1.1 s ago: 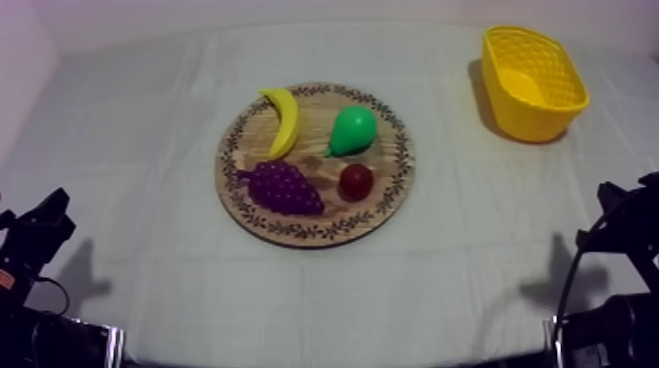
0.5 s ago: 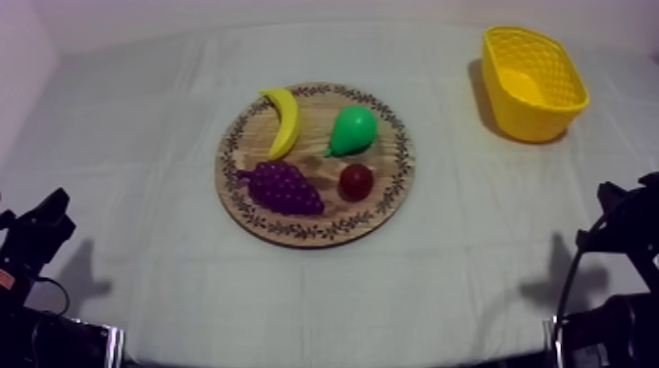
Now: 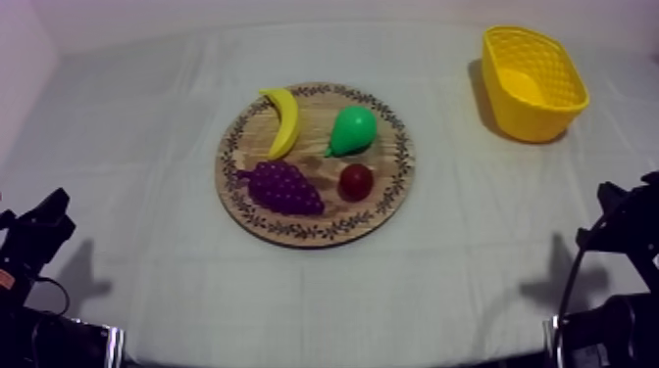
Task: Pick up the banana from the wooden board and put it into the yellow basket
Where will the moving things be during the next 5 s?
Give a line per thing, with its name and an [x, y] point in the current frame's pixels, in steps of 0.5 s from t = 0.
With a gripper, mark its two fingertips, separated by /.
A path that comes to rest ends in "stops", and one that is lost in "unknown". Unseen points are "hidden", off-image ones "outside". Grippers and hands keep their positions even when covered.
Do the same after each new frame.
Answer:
yellow toy banana: [285, 120] [285, 120] [285, 120] [285, 120] [285, 120] [285, 120] [285, 120] [285, 120] [286, 120] [290, 118] [310, 100]
robot's right gripper: [603, 188]/[604, 188] [605, 176]/[605, 176] [623, 72]/[623, 72] [543, 9]/[543, 9] [414, 19]/[415, 19] [336, 50]/[337, 50] [288, 92]/[335, 82] [261, 112]/[321, 97] [263, 124]/[313, 111] [278, 124]/[307, 116] [294, 108]/[312, 104]

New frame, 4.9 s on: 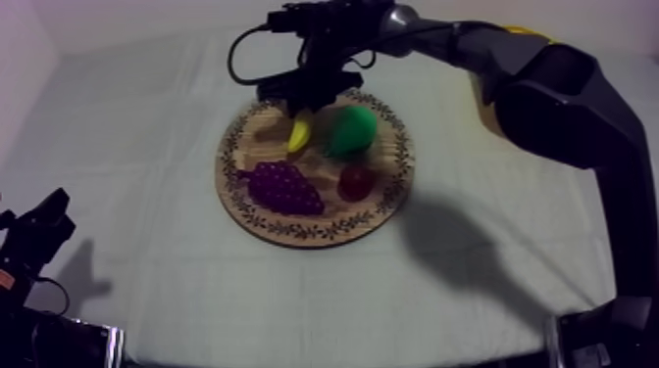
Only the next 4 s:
yellow toy banana: [299, 111] [357, 54] [467, 11] [534, 16] [539, 46] [528, 91] stops
robot's right gripper: [290, 114]/[308, 110] [334, 57]/[354, 55] outside/[476, 1] [530, 15]/[547, 19] [532, 44]/[550, 48] [534, 49]/[564, 55] [569, 45]/[595, 49] [596, 104]/[599, 104] [586, 179]/[586, 179]

